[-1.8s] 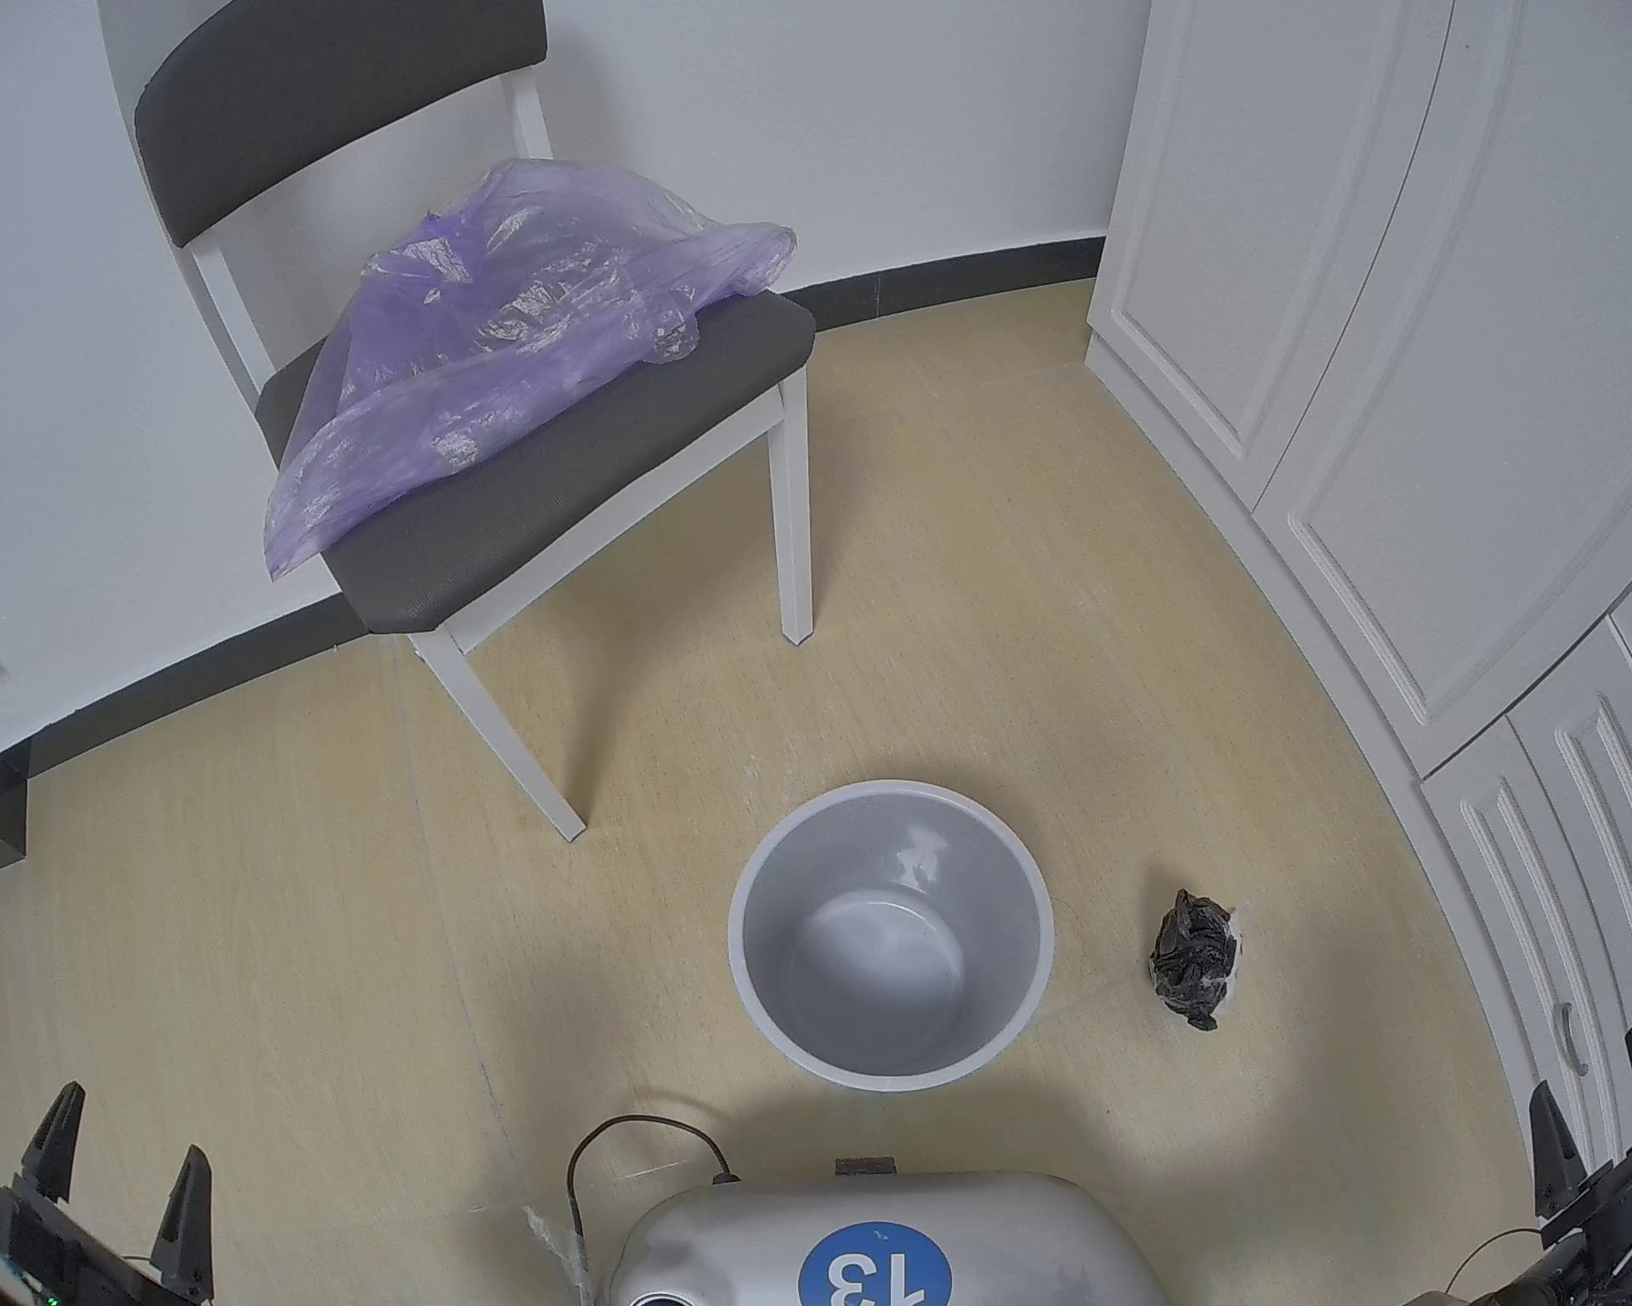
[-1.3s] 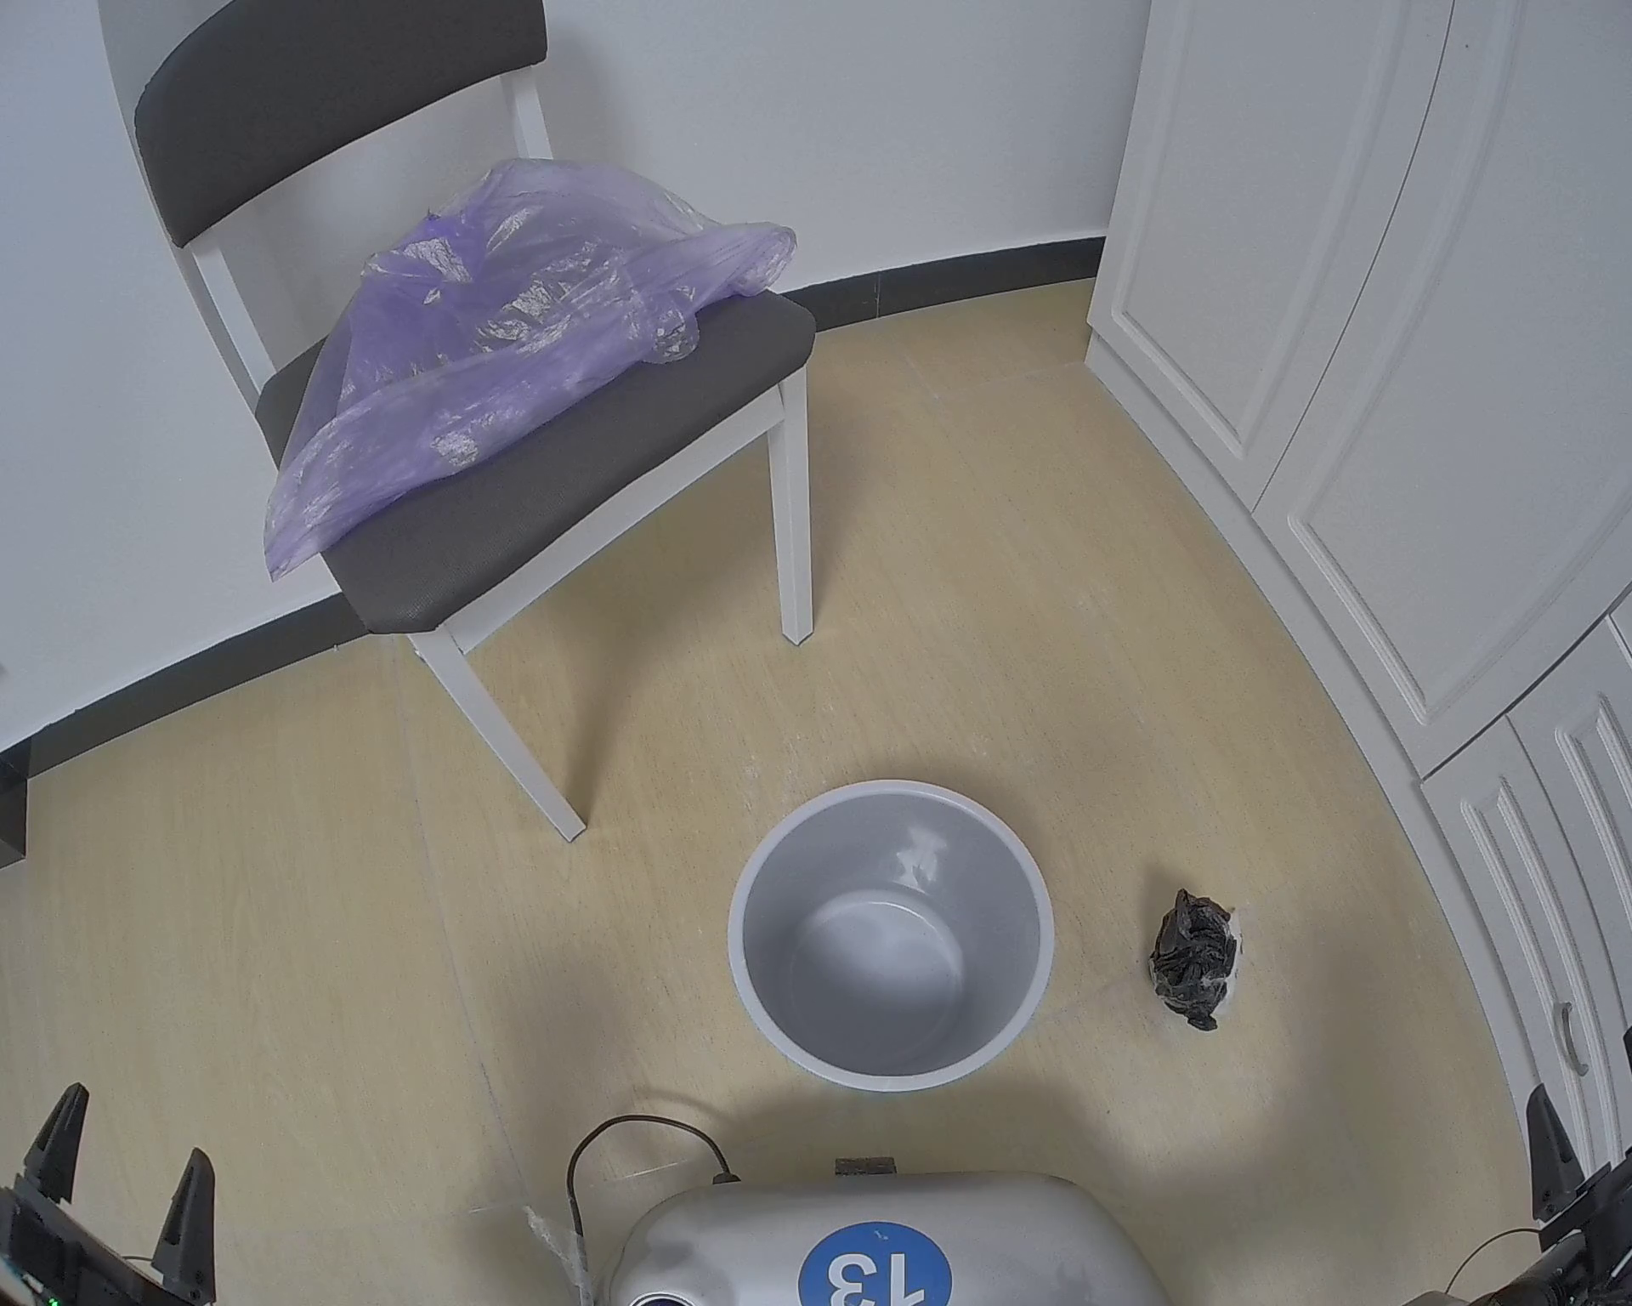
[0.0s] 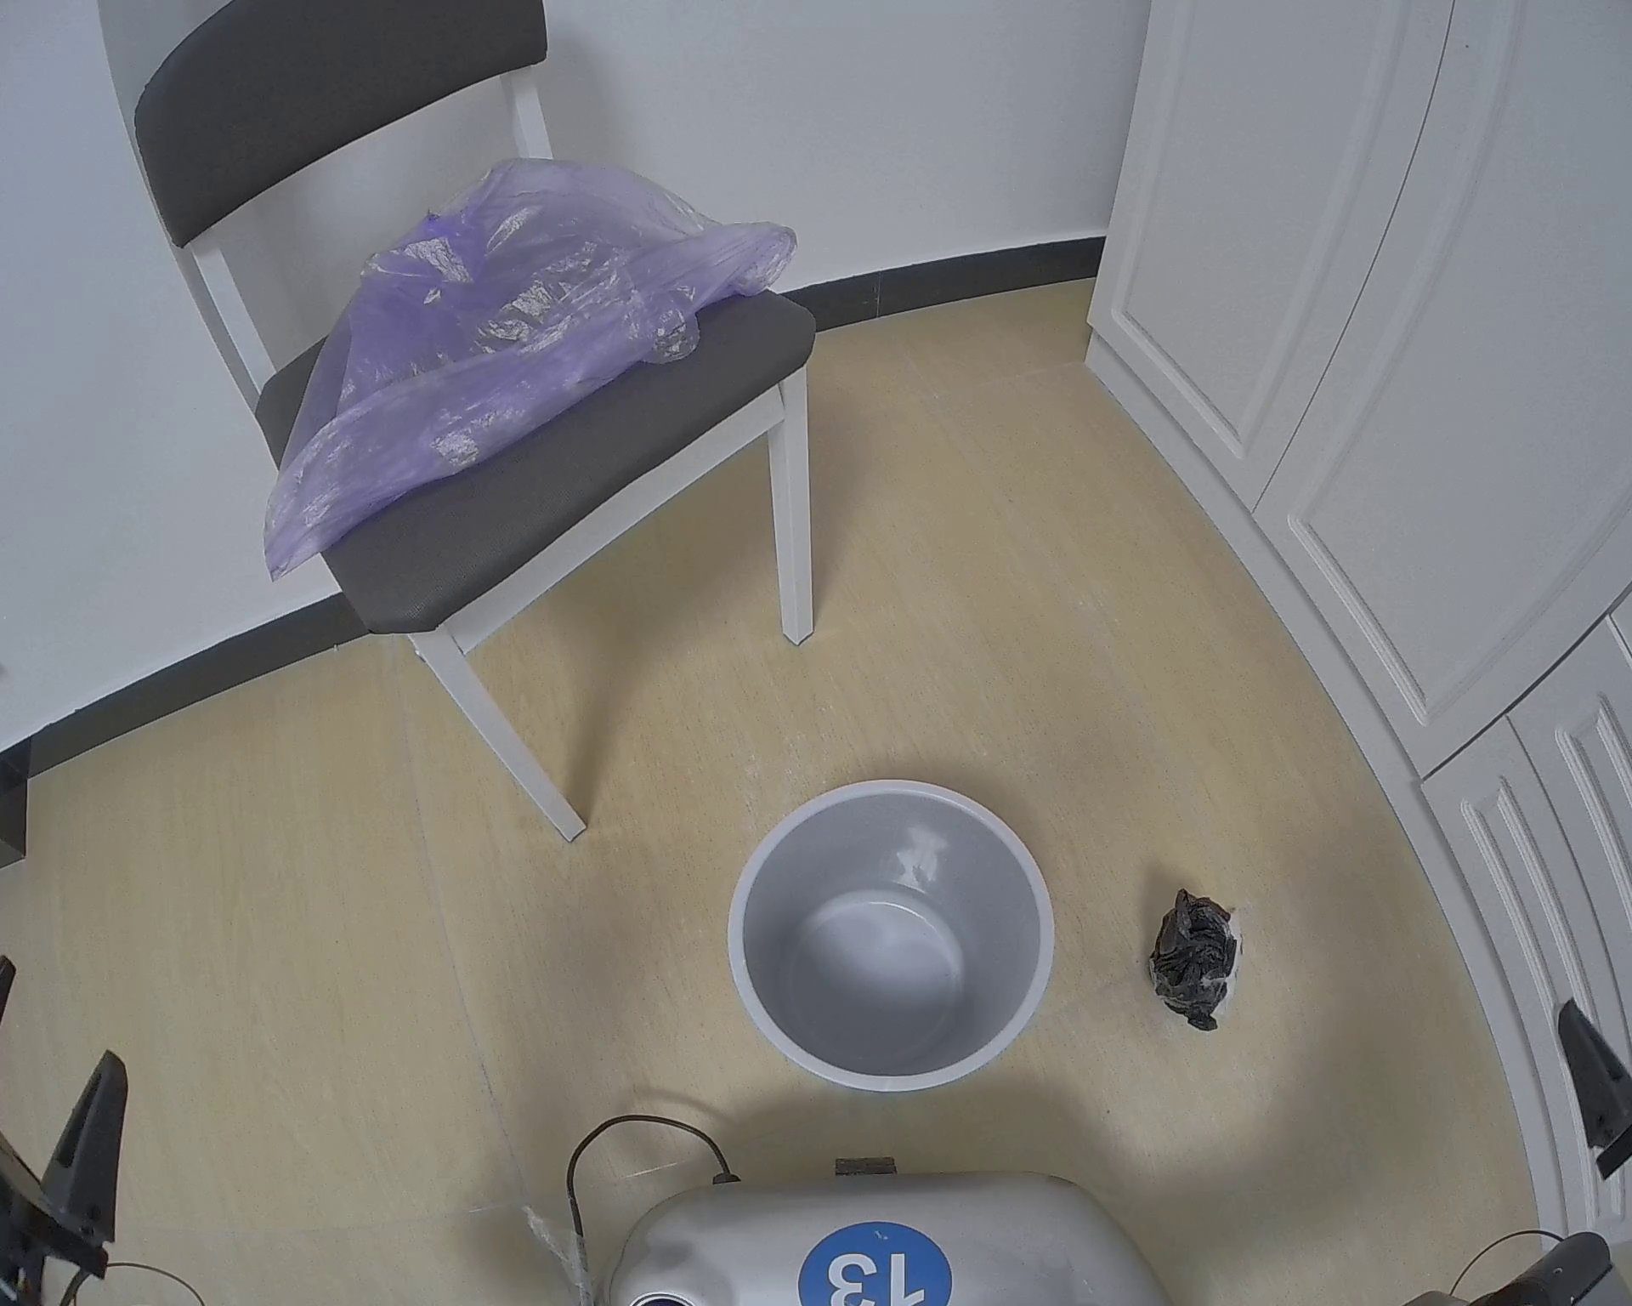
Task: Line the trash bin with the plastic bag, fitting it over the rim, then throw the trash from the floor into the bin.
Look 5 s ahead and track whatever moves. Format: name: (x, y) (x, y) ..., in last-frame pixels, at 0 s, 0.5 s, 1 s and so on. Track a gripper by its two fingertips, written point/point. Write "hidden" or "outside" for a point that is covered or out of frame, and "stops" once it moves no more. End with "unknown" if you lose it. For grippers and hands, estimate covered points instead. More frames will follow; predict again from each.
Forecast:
robot's left gripper: (21, 960)/(132, 1058) (62, 837)/(189, 911) (135, 682)/(262, 733) (172, 573)/(293, 609) (182, 521)/(300, 535) (187, 476)/(305, 474) (228, 496)/(345, 498) (233, 464)/(353, 464) (219, 429)/(339, 426) (224, 427)/(339, 425) (300, 417)/(307, 417)
robot's right gripper: (1577, 984)/outside (1573, 724)/outside (1454, 675)/(1532, 647) (1432, 673)/(1507, 655) (1434, 663)/(1508, 648) (1446, 636)/(1517, 633) stops

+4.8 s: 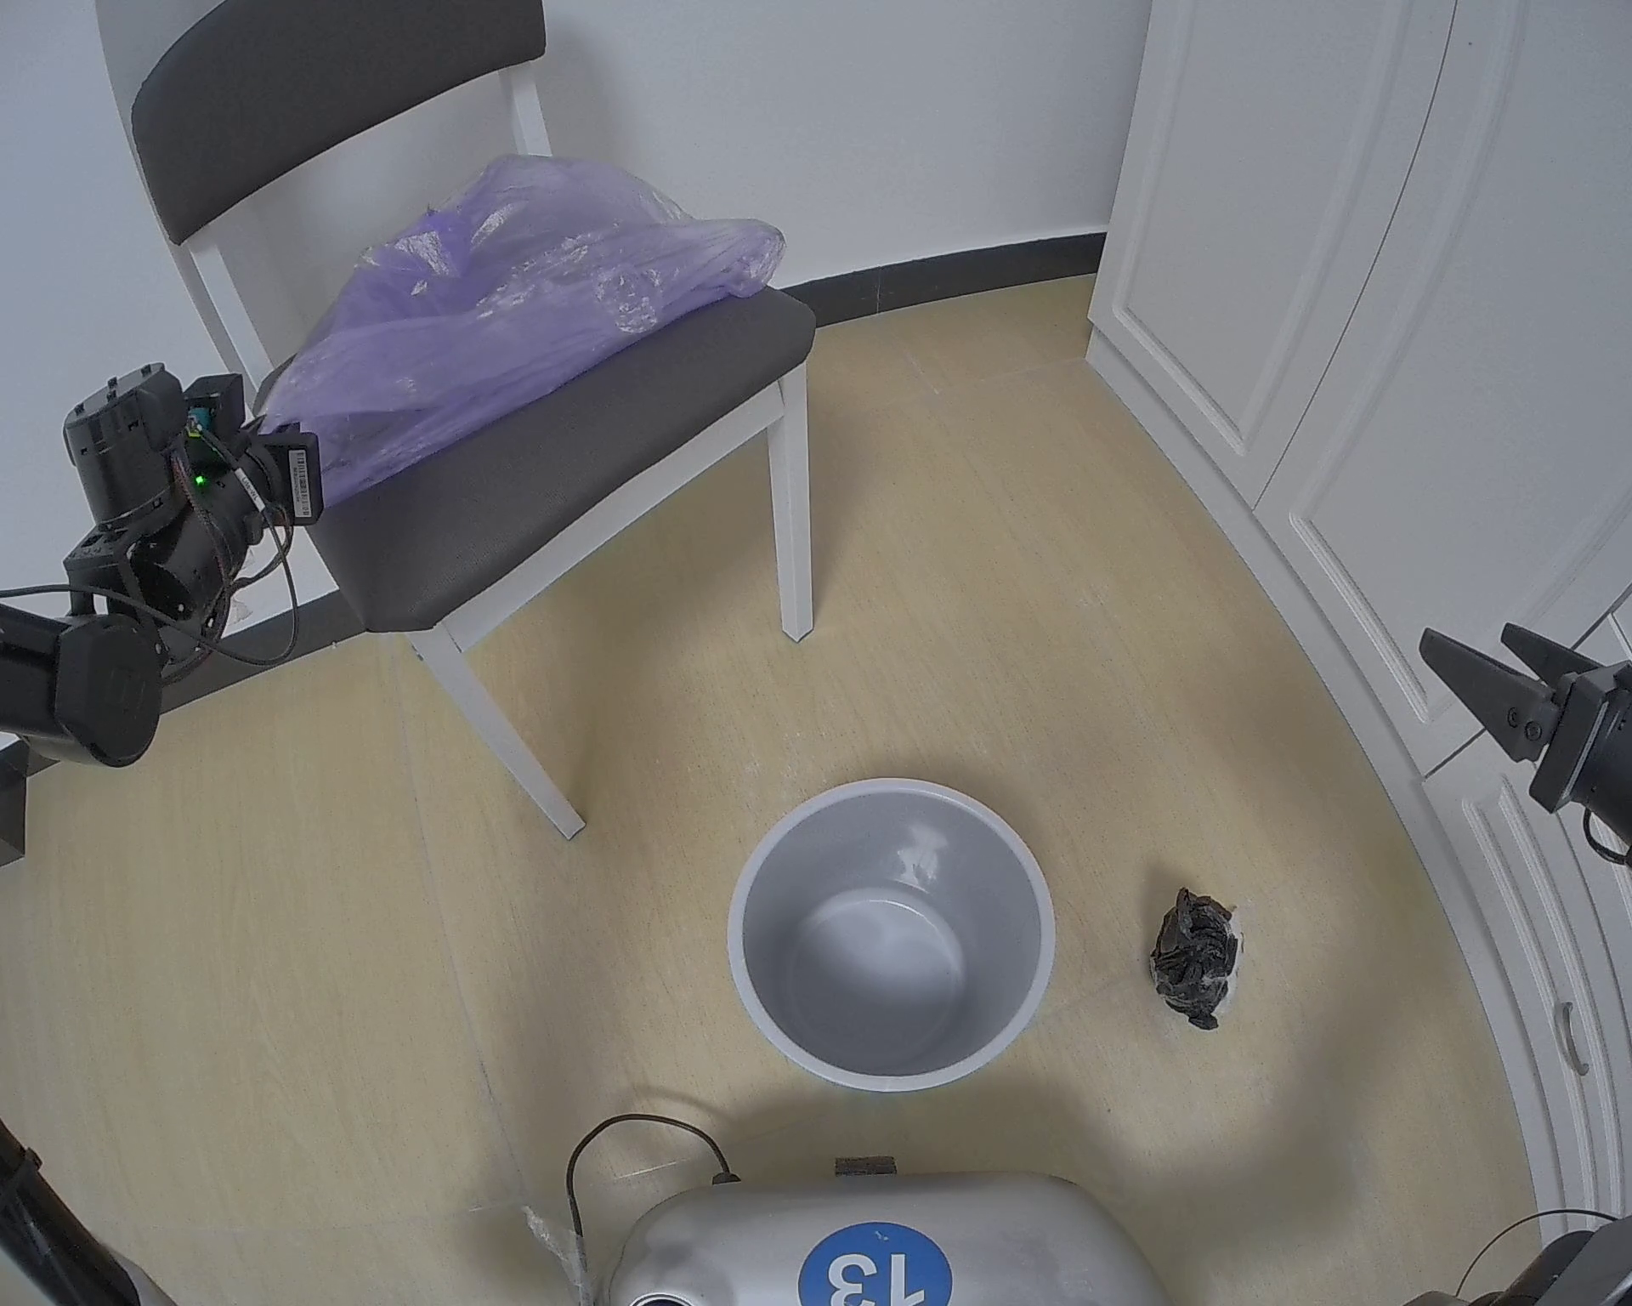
purple plastic bag: (495, 316) (507, 309) (548, 301) (584, 275) (648, 262) (707, 274) (768, 298) (834, 327) (899, 364) (945, 412) (972, 435)
robot's left gripper: (284, 426)/(294, 426) (315, 390)/(322, 390) (376, 340)/(383, 341) (480, 196)/(489, 197) (590, 145)/(599, 146) (708, 78)/(719, 80) (810, 63)/(822, 65) (870, 39)/(884, 42) (927, 9)/(943, 12) (934, 19)/(949, 22) (924, 28)/(939, 31)
robot's right gripper: (1435, 638)/(1510, 634) (1433, 635)/(1509, 632) (1417, 656)/(1496, 650) (1372, 673)/(1455, 660) (1282, 675)/(1378, 660) (1144, 678)/(1248, 669) (1043, 675)/(1146, 706) (1088, 605)/(1175, 663) (1101, 558)/(1178, 626) (1151, 570)/(1224, 636) (1201, 587)/(1274, 645)

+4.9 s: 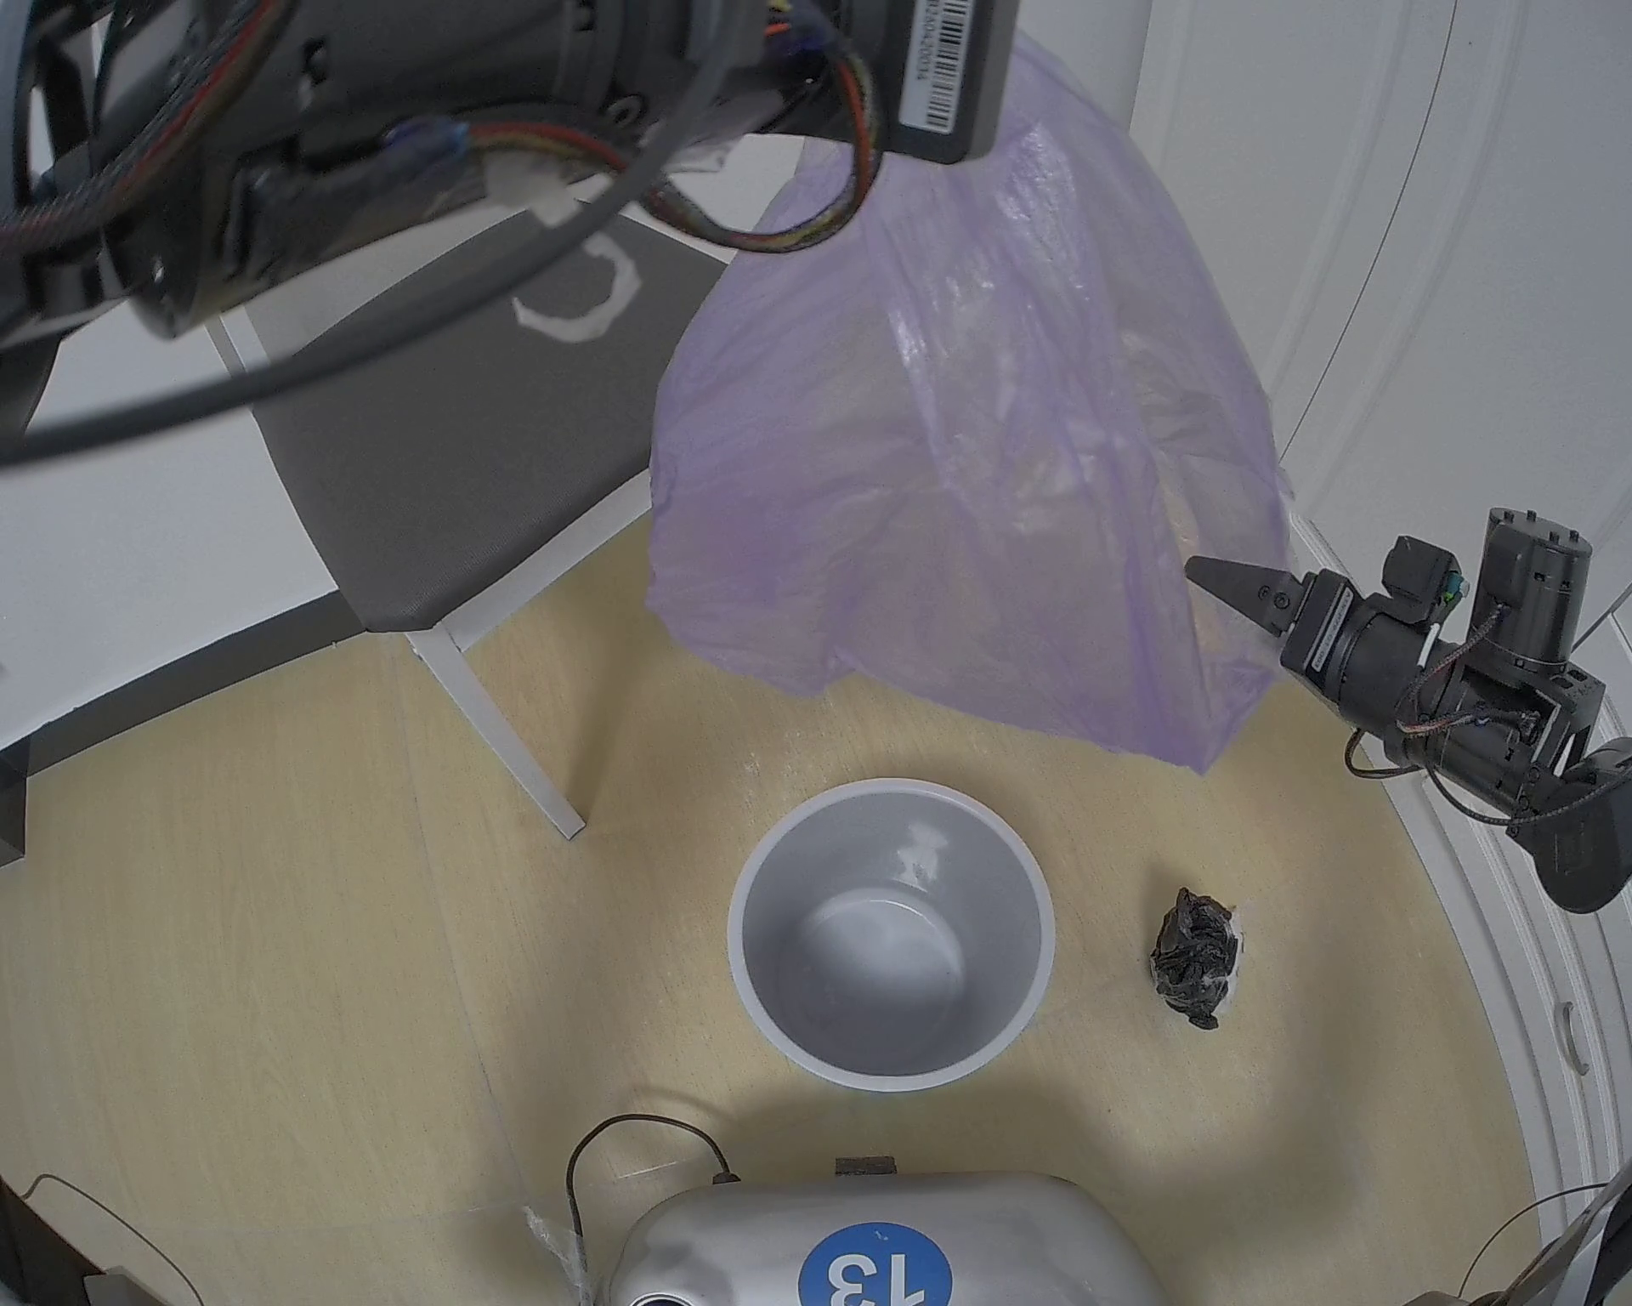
purple plastic bag: (974, 436) (961, 431) (936, 411) (929, 417) (921, 423) (918, 428) (927, 431) (923, 443) (934, 462) (960, 570) (967, 708)
robot's left gripper: (926, 28)/(941, 31) (919, 23)/(934, 26) (906, 2)/(921, 4) outside outside outside (916, 3)/(931, 6) (920, 7)/(935, 10) (918, 10)/(933, 13) (801, 348)/(813, 355) (645, 550)/(655, 555)
robot's right gripper: (1195, 575)/(1266, 638) (1230, 579)/(1299, 638) (1212, 629)/(1278, 674) (1184, 622)/(1242, 673) (1143, 639)/(1191, 699) (1132, 647)/(1181, 707) (1153, 631)/(1201, 692) (1167, 647)/(1196, 682) (1184, 663)/(1186, 666) (1227, 687)/(1230, 689) (1273, 737)/(1277, 737)

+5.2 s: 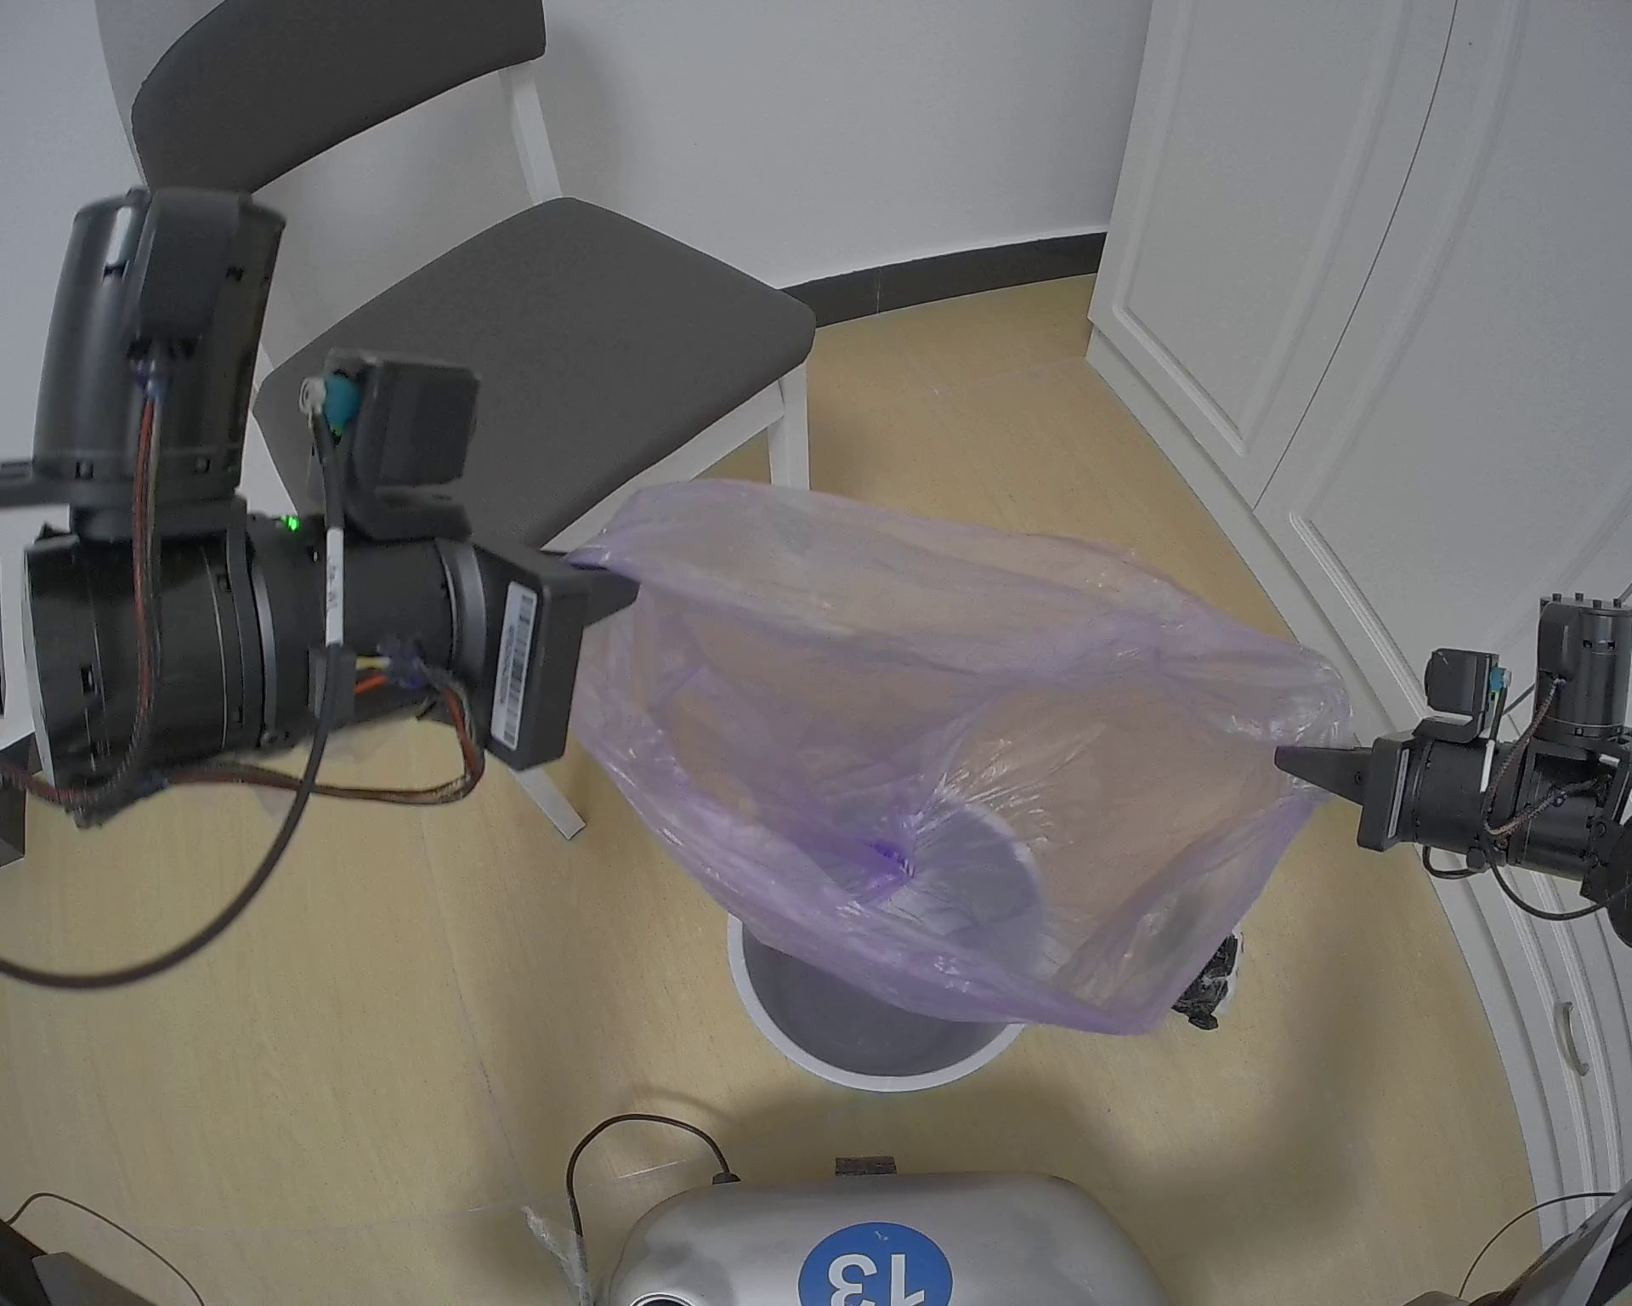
purple plastic bag: (961, 755) (967, 800) (969, 858) (956, 965) (967, 980) (994, 934) (1006, 913) (961, 987) (877, 992) (890, 949) (950, 960)
robot's left gripper: (627, 606)/(636, 611) (638, 704)/(647, 710) (594, 758)/(602, 763) (532, 883)/(540, 890) (586, 846)/(594, 854) (865, 715)/(874, 722) (912, 740)/(921, 744) (823, 785)/(832, 789) (756, 782)/(764, 786) (795, 756)/(803, 759) (877, 783)/(885, 786)
robot's right gripper: (1285, 764)/(1288, 763) (1315, 812)/(1318, 809) (1375, 814)/(1378, 810) (1416, 918)/(1419, 913) (1421, 903)/(1424, 896) (1220, 791)/(1223, 784) (1114, 841)/(1117, 835) (1059, 976)/(1062, 970) (972, 935)/(976, 930) (1036, 939)/(1039, 935) (1110, 940)/(1114, 936)

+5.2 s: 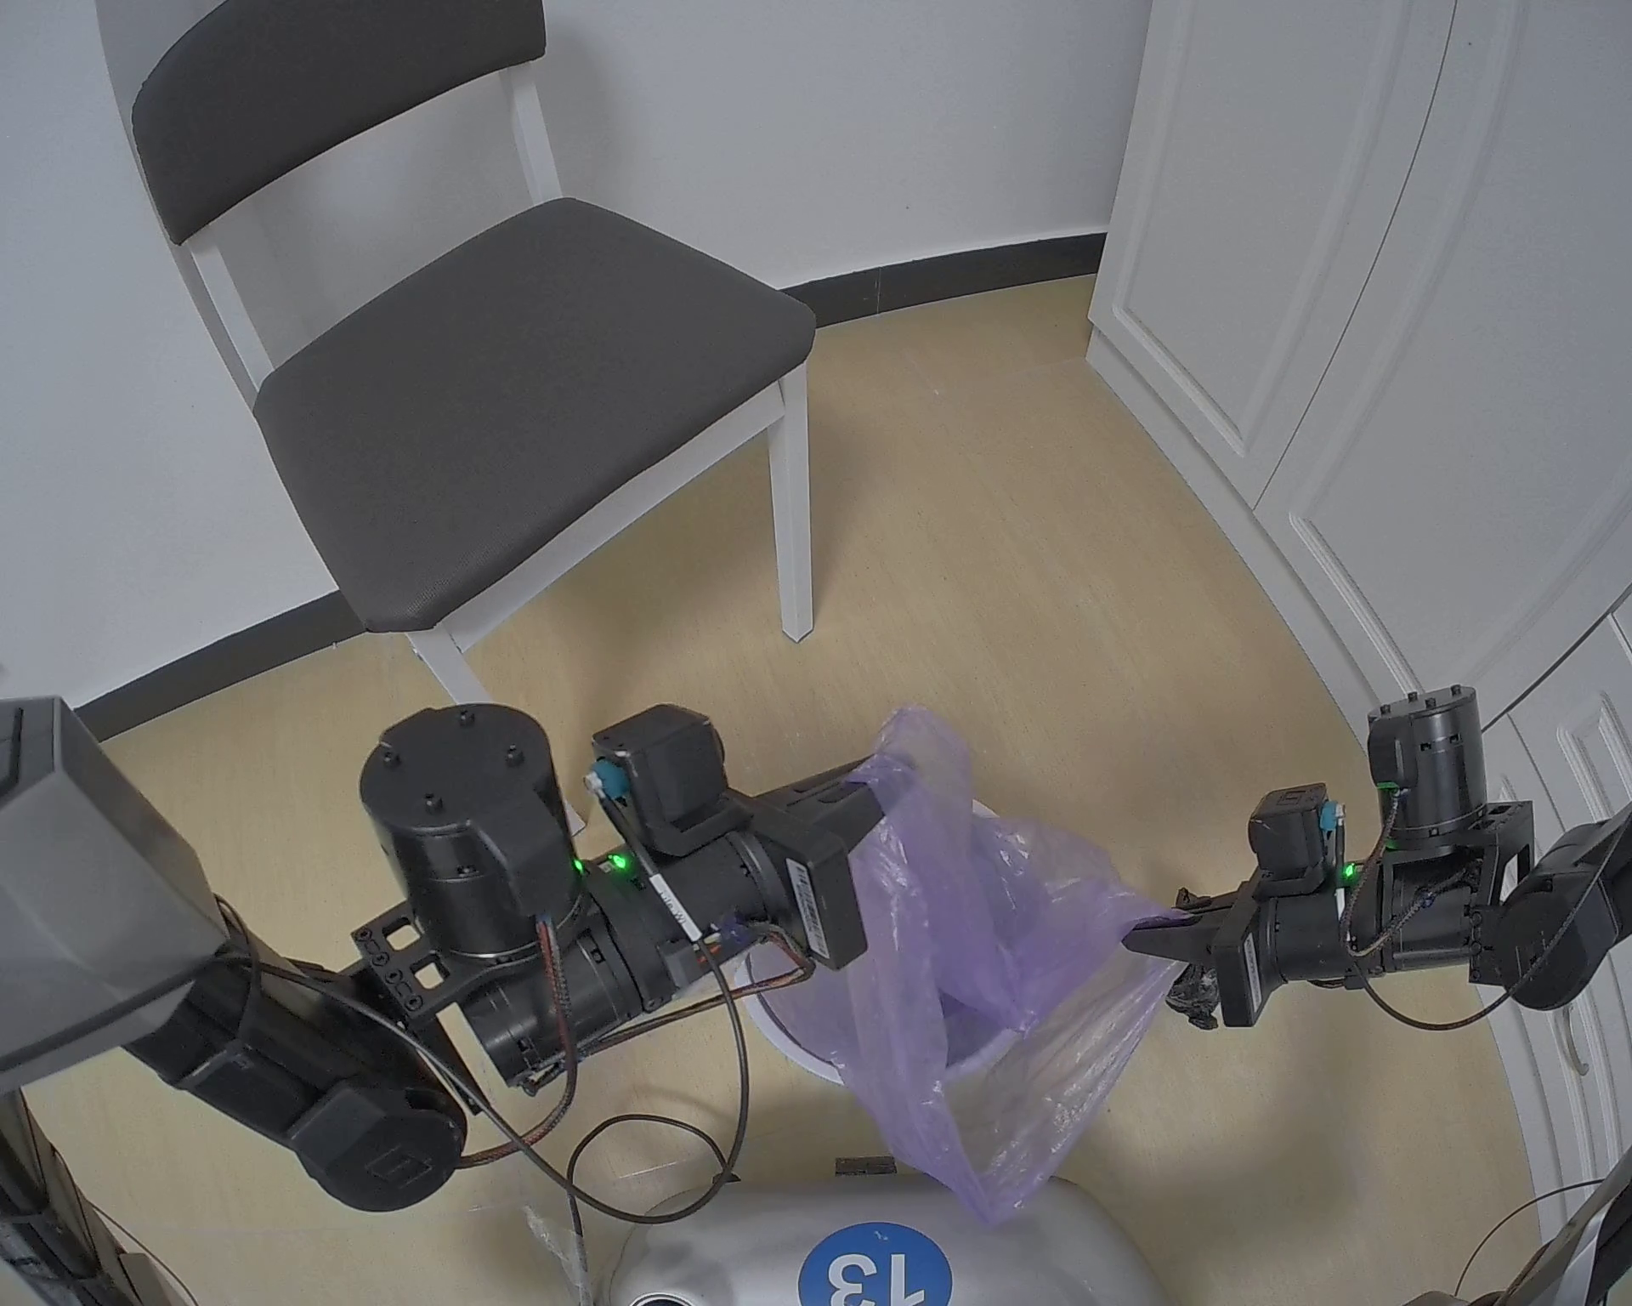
purple plastic bag: (974, 964) (954, 961) (934, 958) (910, 954) (887, 950) (920, 940) (919, 930) (922, 963) (924, 981) (910, 970) (901, 965)
robot's left gripper: (912, 778)/(919, 781) (896, 779)/(903, 781) (718, 759)/(723, 760) (647, 752)/(651, 751) (685, 801)/(690, 801) (712, 781)/(717, 781) (705, 787)/(709, 787) (702, 862)/(707, 863) (730, 880)/(735, 881) (705, 783)/(710, 783) (713, 841)/(718, 841)
robot's right gripper: (1128, 937)/(1132, 933) (1154, 939)/(1157, 935) (1114, 866)/(1118, 864) (1058, 821)/(1061, 821) (1046, 868)/(1050, 867) (1132, 805)/(1136, 805) (1140, 838)/(1143, 837) (1142, 897)/(1146, 895) (1148, 924)/(1151, 921) (1098, 837)/(1102, 835) (1132, 938)/(1136, 935)

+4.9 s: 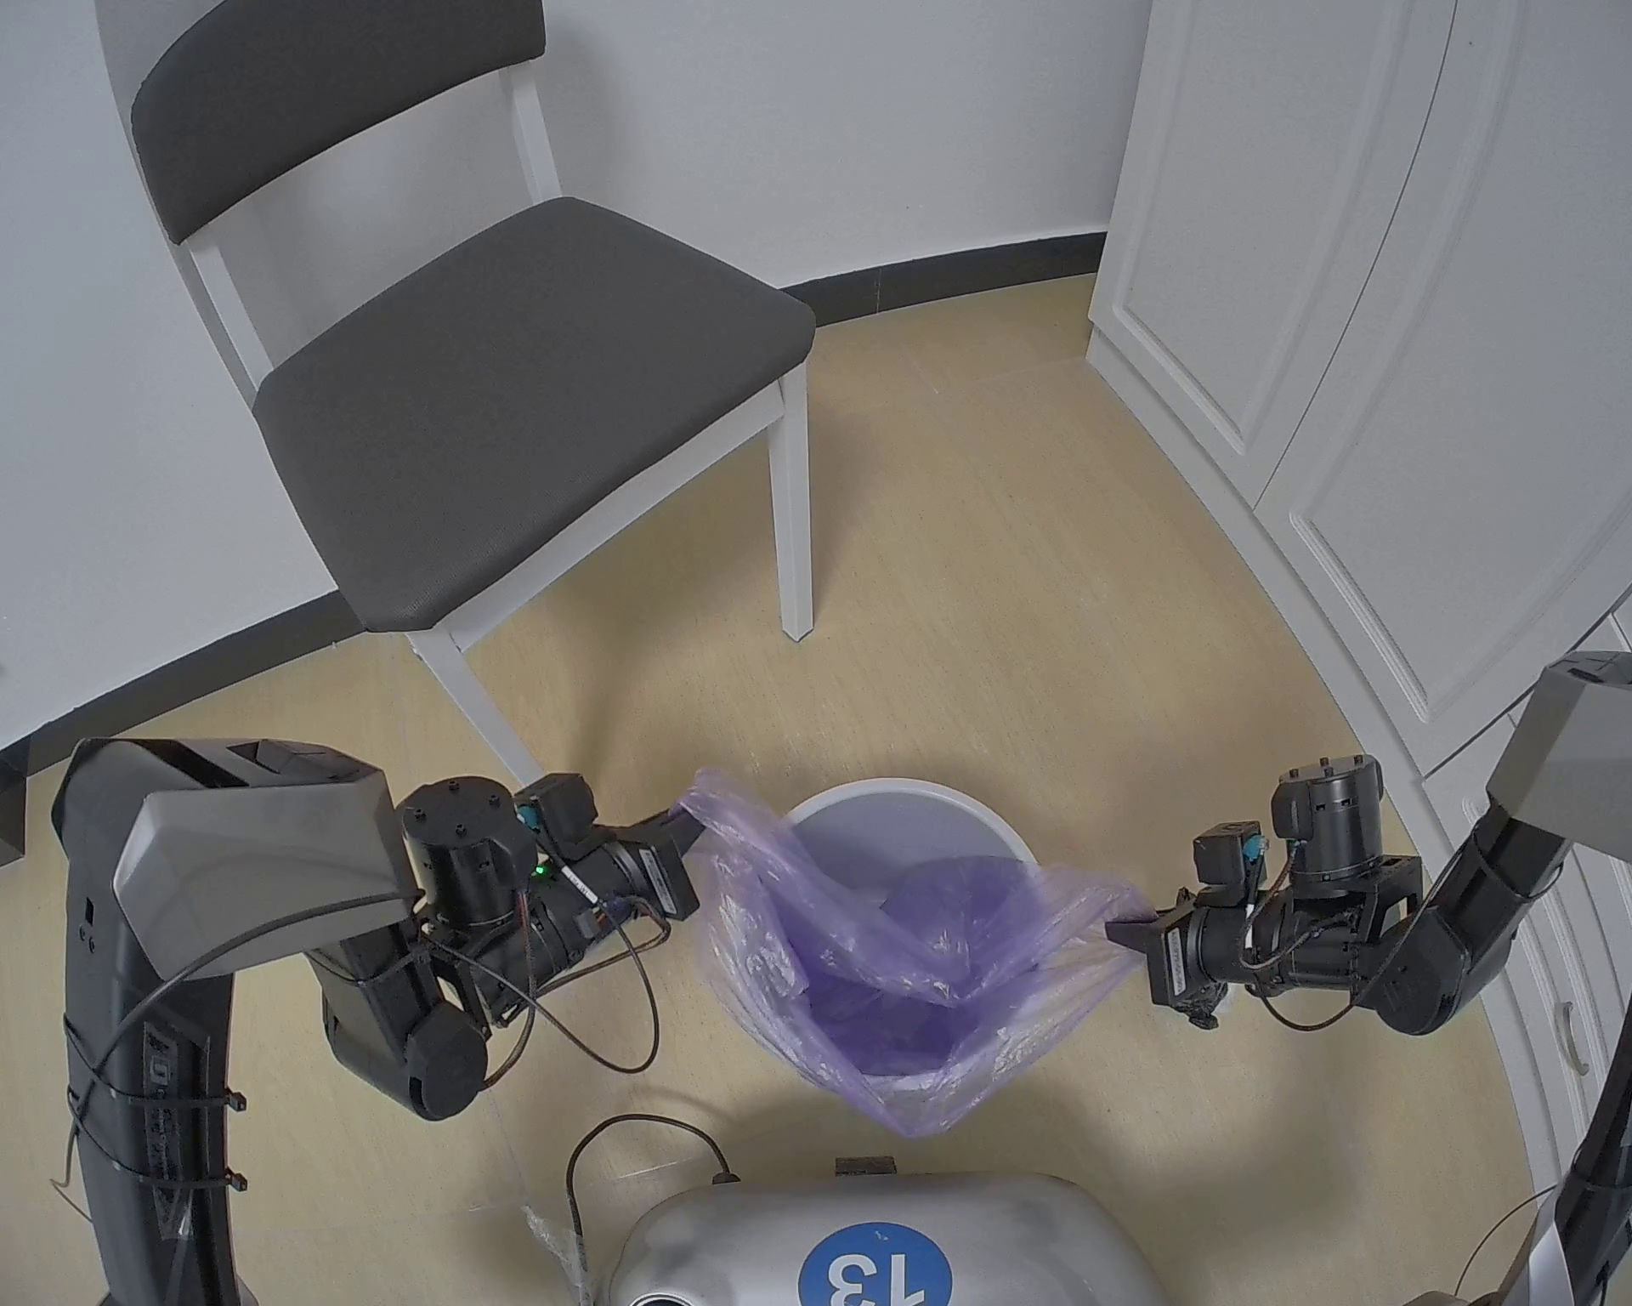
purple plastic bag: (898, 962) (915, 977) (908, 985) (905, 977) (907, 983) (907, 989) (906, 994) (909, 998) (913, 1000) (916, 995) (921, 987)
robot's left gripper: (714, 824)/(719, 824) (708, 867)/(712, 869) (701, 895)/(706, 897) (664, 864)/(668, 865) (678, 896)/(682, 898) (688, 879)/(692, 880) (696, 907)/(701, 908) (690, 911)/(695, 912) (637, 893)/(732, 923) stops
robot's right gripper: (1117, 934)/(1121, 931) (1142, 934)/(1146, 931) (1135, 940)/(1139, 937) (1147, 968)/(1150, 965) (1149, 987)/(1152, 984) (1128, 1026)/(1165, 981) (1133, 986)/(1203, 897) (944, 945)/(1017, 841) (828, 1017)/(890, 908) (843, 965)/(871, 918) (879, 828)/(882, 823)

